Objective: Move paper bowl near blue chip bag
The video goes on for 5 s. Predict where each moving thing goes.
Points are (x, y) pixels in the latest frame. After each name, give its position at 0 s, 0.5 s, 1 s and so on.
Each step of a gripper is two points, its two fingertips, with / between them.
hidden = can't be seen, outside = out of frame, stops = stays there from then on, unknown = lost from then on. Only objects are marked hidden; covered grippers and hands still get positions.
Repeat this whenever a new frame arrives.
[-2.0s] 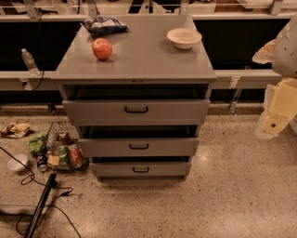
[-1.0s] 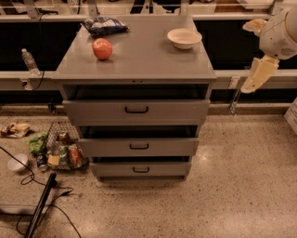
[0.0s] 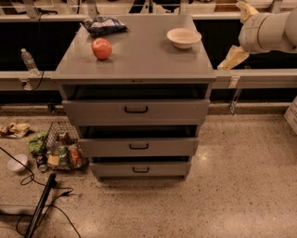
white paper bowl: (184, 38) (184, 38) (184, 38) (184, 38) (184, 38) (184, 38) (184, 38) (184, 38) (184, 38) (182, 35) (175, 35)
robot gripper: (237, 3)/(219, 68) (232, 2)/(215, 67) (224, 0)/(209, 61) (214, 1)/(203, 56) (205, 2)/(197, 51) (197, 7)/(192, 48) (192, 17)/(188, 49) (191, 20)/(188, 52) (187, 30)/(187, 48) (184, 35)/(185, 44) (178, 36)/(179, 44)

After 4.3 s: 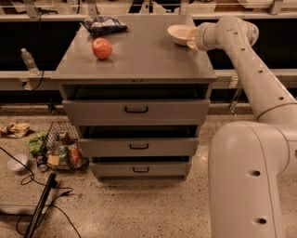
white paper bowl: (184, 35) (177, 35) (165, 32) (152, 27) (142, 28) (133, 29) (125, 29) (117, 27) (112, 27) (111, 34) (111, 36)
robot gripper: (187, 35)/(187, 44) (180, 36)/(181, 44) (170, 33)/(171, 41) (158, 29)/(159, 37) (147, 29)/(148, 38) (138, 30)/(139, 38) (130, 29)/(131, 37) (123, 28)/(124, 36) (117, 28)/(118, 36) (113, 15)/(118, 47) (116, 2)/(125, 51)

